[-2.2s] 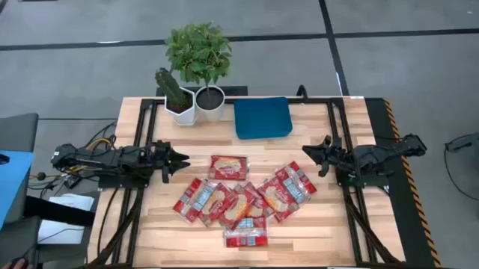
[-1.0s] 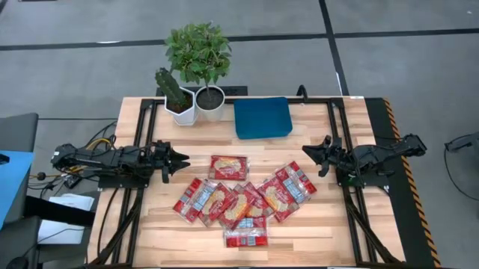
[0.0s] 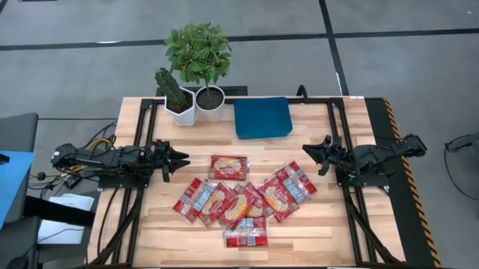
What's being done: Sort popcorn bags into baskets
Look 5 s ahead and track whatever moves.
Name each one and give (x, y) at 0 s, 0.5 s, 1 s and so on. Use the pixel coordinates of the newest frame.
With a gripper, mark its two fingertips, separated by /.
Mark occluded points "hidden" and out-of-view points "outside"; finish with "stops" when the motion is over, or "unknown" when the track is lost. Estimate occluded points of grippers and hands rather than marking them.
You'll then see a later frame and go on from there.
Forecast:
red popcorn bag: (296, 182) (296, 182) (296, 182) (296, 182) (296, 182) (296, 182) (297, 182) (290, 174) (279, 148) (265, 115) (252, 113)
robot's left gripper: (189, 155)/(190, 161) (186, 143)/(186, 144) (185, 141)/(184, 141) (183, 137)/(183, 137) (183, 138)/(183, 137) stops
robot's right gripper: (302, 147)/(303, 145) (304, 143)/(304, 142) (307, 144)/(307, 142) (307, 157)/(308, 154) (304, 176)/(311, 167) (300, 181)/(307, 173) (303, 179)/(304, 178) (299, 175)/(299, 174) (282, 149)/(282, 149) (269, 110)/(269, 110) (257, 113)/(257, 113)

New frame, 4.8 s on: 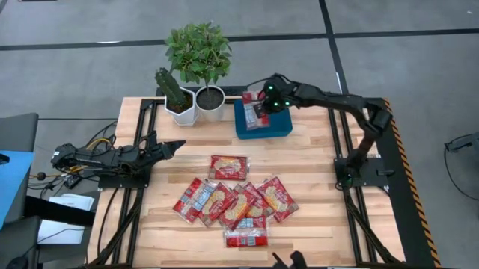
red popcorn bag: (256, 110) (250, 117) stops
red popcorn bag: (278, 199) (278, 199) (278, 199) (278, 199) (278, 199) (277, 200) (277, 200) (277, 199) (278, 197) (278, 197) (275, 165)
robot's right gripper: (261, 110)/(261, 110) (255, 117)/(255, 117) (252, 117)/(258, 115) (273, 144)/(277, 139) (287, 186)/(294, 178) (284, 197)/(291, 188) (283, 196)/(288, 188) (280, 196)/(287, 188) (281, 196)/(286, 190) (284, 193)/(284, 192) (280, 163)/(280, 163)

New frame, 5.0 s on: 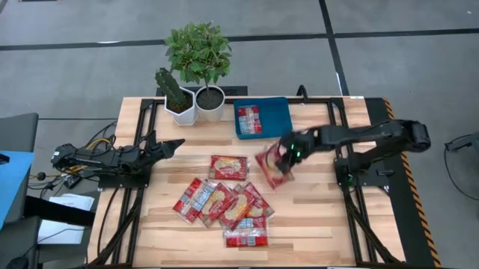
red popcorn bag: (275, 165) (275, 113) (272, 114) (273, 118) stops
red popcorn bag: (228, 167) (228, 167) (228, 167) (228, 167) (228, 167) (228, 167) (228, 167) (229, 167) (231, 158) (233, 144) (241, 126)
robot's right gripper: (280, 163)/(280, 163) (281, 112)/(281, 112) (278, 111)/(279, 111) (277, 116)/(281, 115) (271, 110)/(278, 106) (244, 152)/(244, 143) (231, 164)/(231, 152) (234, 165)/(235, 154) (236, 161)/(237, 161) (236, 146)/(236, 146) (253, 112)/(253, 112)

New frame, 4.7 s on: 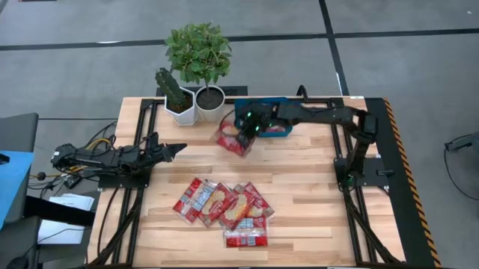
red popcorn bag: (234, 138) (246, 119) (251, 110) (249, 116) stops
red popcorn bag: (254, 203) (254, 203) (254, 203) (254, 203) (254, 203) (254, 203) (254, 203) (254, 203) (255, 202) (259, 196) (260, 178)
robot's right gripper: (239, 133)/(239, 133) (257, 105)/(257, 105) (256, 108)/(256, 108) (251, 114)/(255, 114) (254, 116)/(262, 112) (264, 168)/(264, 159) (267, 198)/(270, 186) (259, 199)/(267, 190) (260, 201)/(265, 195) (264, 195)/(265, 195) (267, 174)/(267, 174)

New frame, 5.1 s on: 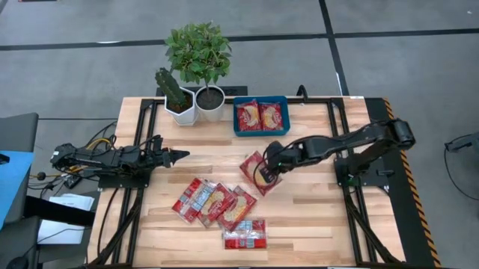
red popcorn bag: (260, 173) (268, 126) (273, 110) (271, 111) (270, 115) stops
robot's left gripper: (189, 152)/(189, 152) (189, 151)/(189, 152) (188, 151)/(189, 152) (188, 151)/(189, 152) (188, 151)/(189, 152) (189, 153)/(189, 154) (189, 153)/(189, 154) (190, 156)/(191, 157) (192, 162)/(192, 164) (190, 163)/(187, 165) (188, 170)/(186, 172)
robot's right gripper: (267, 169)/(267, 168) (273, 126)/(273, 126) (279, 108)/(279, 108) (275, 110)/(275, 110) (275, 111)/(280, 112) (273, 119)/(279, 117) (261, 161)/(266, 157) (253, 197)/(260, 192) (246, 200)/(253, 195) (245, 204)/(249, 201) (248, 205)/(248, 205)

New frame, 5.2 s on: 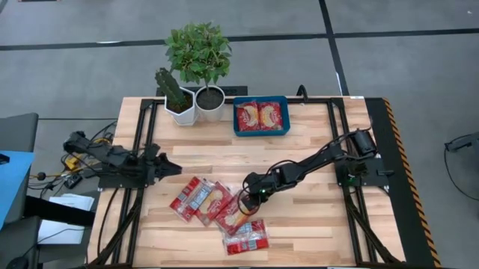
red popcorn bag: (236, 211) (244, 190) (251, 167) (258, 137) (259, 116) (254, 111) (252, 114) stops
robot's left gripper: (182, 167)/(180, 170) (181, 176)/(176, 180) (183, 183)/(179, 187) (184, 178)/(181, 182) (184, 178)/(181, 182) (185, 176)/(182, 179) (185, 175)/(182, 178) (185, 173)/(182, 177) (185, 173)/(182, 177) (184, 177)/(181, 182) (184, 181)/(180, 185)
robot's right gripper: (248, 205)/(248, 204) (252, 186)/(252, 186) (257, 161)/(257, 161) (263, 132)/(263, 132) (262, 106)/(262, 106) (257, 102)/(257, 101) (256, 106)/(256, 105) (250, 97)/(253, 91) (254, 116)/(257, 109) (253, 185)/(252, 174) (257, 228)/(257, 215)

